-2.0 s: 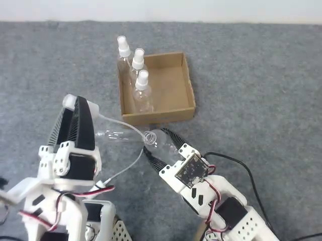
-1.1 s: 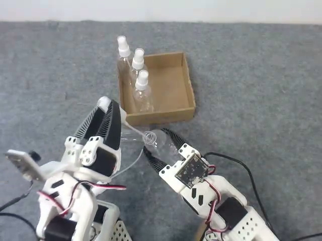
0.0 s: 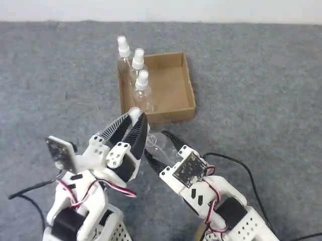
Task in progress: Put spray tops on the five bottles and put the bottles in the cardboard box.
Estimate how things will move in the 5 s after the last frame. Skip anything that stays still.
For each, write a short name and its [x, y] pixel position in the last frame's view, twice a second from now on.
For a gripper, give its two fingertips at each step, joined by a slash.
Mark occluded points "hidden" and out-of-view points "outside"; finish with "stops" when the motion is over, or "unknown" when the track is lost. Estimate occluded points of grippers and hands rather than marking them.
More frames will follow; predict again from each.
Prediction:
clear plastic bottle: [164, 148] [166, 147] [168, 145] [169, 144] [169, 143] [170, 142] [171, 141] [171, 141] [172, 140] [173, 137] [174, 132]
white spray top with tube: [141, 123] [147, 126] [151, 129] [152, 126] [152, 124] [152, 123] [157, 122] [162, 124] [166, 132] [171, 136] [178, 134]
left gripper: [129, 113]/[144, 113] [134, 115]/[149, 116] [135, 115]/[151, 116] [123, 109]/[139, 108] [112, 103]/[127, 100] [102, 97]/[117, 93] [132, 105]/[147, 104] [137, 107]/[152, 108] [145, 112]/[157, 114] [148, 115]/[156, 118] [142, 116]/[148, 118]
right gripper: [144, 149]/[162, 131] [147, 148]/[165, 130] [150, 147]/[168, 128] [150, 144]/[169, 127] [150, 141]/[170, 125] [149, 138]/[170, 123] [150, 137]/[171, 122] [150, 137]/[171, 122] [151, 137]/[170, 123] [153, 136]/[172, 122] [159, 132]/[178, 118]

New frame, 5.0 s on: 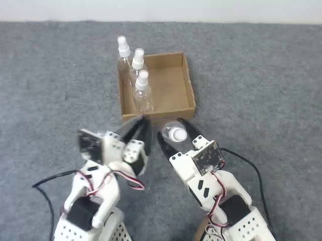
clear plastic bottle: [174, 132] [176, 131] [178, 130] [180, 128] [182, 121] [185, 113] [178, 95] [176, 77] [173, 68] [170, 67] [169, 70]
white spray top with tube: [178, 134] [179, 133] [181, 133] [183, 132] [186, 130] [190, 129] [180, 95] [178, 59] [174, 43] [171, 43] [170, 46]
left gripper: [142, 116]/[148, 118] [117, 118]/[122, 118] [91, 119]/[96, 118] [71, 120]/[76, 119] [73, 123]/[77, 122] [74, 126]/[79, 125] [79, 134]/[83, 133] [80, 136]/[84, 135] stops
right gripper: [159, 132]/[178, 118] [161, 130]/[180, 118] [163, 129]/[182, 117] [165, 127]/[185, 114] [166, 121]/[188, 107] [168, 116]/[191, 99] [164, 92]/[185, 80] [165, 66]/[184, 60] [163, 54]/[181, 51] [160, 53]/[178, 50] [159, 56]/[178, 53]

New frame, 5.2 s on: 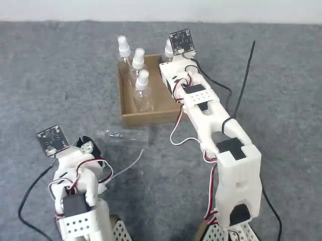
clear plastic bottle: [169, 72] [173, 67] [176, 64] hidden hidden hidden [176, 64] stops
white spray top with tube: [170, 48] [175, 43] [177, 41] hidden hidden hidden [177, 41] stops
right gripper: [159, 58]/[178, 54] [159, 59]/[183, 55] [160, 63]/[185, 58] [162, 68]/[186, 63] [163, 75]/[187, 69] [163, 84]/[188, 76] [155, 99]/[180, 88] [133, 124]/[154, 107] [124, 141]/[141, 121] [124, 145]/[141, 124] [125, 148]/[141, 127]

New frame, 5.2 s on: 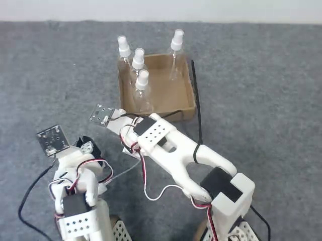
clear plastic bottle: hidden hidden [151, 137] [169, 147] hidden hidden hidden hidden hidden hidden hidden
right gripper: [125, 150]/[141, 128] [135, 145]/[147, 127] [149, 147]/[159, 131] [165, 156]/[175, 141] [171, 164]/[182, 149] [166, 162]/[181, 146] [159, 162]/[176, 146] [156, 164]/[172, 148] [156, 163]/[171, 149] [157, 161]/[170, 149] [164, 160]/[177, 148]

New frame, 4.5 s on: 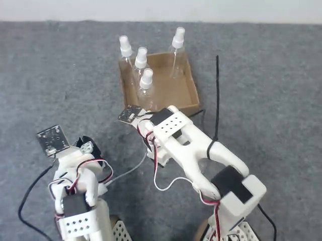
clear plastic bottle: hidden hidden [185, 169] hidden [197, 152] [204, 145] [205, 142] [206, 141] stops
left gripper: [80, 137]/[84, 136] [80, 137]/[84, 136] [80, 137]/[84, 136] [80, 137]/[84, 136] [80, 137]/[84, 136] [82, 136]/[88, 135] [88, 139]/[95, 140] [90, 147]/[99, 150] [91, 155]/[102, 160] [85, 174]/[101, 185] [81, 183]/[96, 195]
right gripper: [157, 161]/[170, 149] [164, 160]/[177, 148] [168, 158]/[183, 146] [172, 150]/[188, 138] [180, 144]/[198, 132] [189, 139]/[207, 128] [191, 137]/[209, 126] [192, 135]/[210, 125] stops

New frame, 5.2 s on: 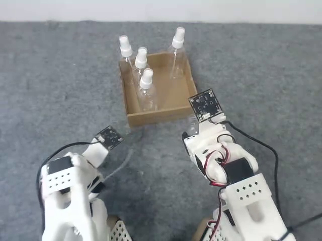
white spray top with tube: [98, 185] [81, 180] [63, 176] [60, 175] [60, 175] [61, 177] [63, 179] [63, 180] [63, 174] [64, 169] [58, 175]
left gripper: [78, 186]/[93, 198] [65, 184]/[79, 192] [51, 183]/[66, 186] [36, 191]/[48, 185] [33, 195]/[46, 187] [37, 196]/[51, 190] [41, 195]/[57, 194] [45, 194]/[63, 195] [53, 185]/[73, 188] [63, 172]/[82, 179] [68, 170]/[84, 180]

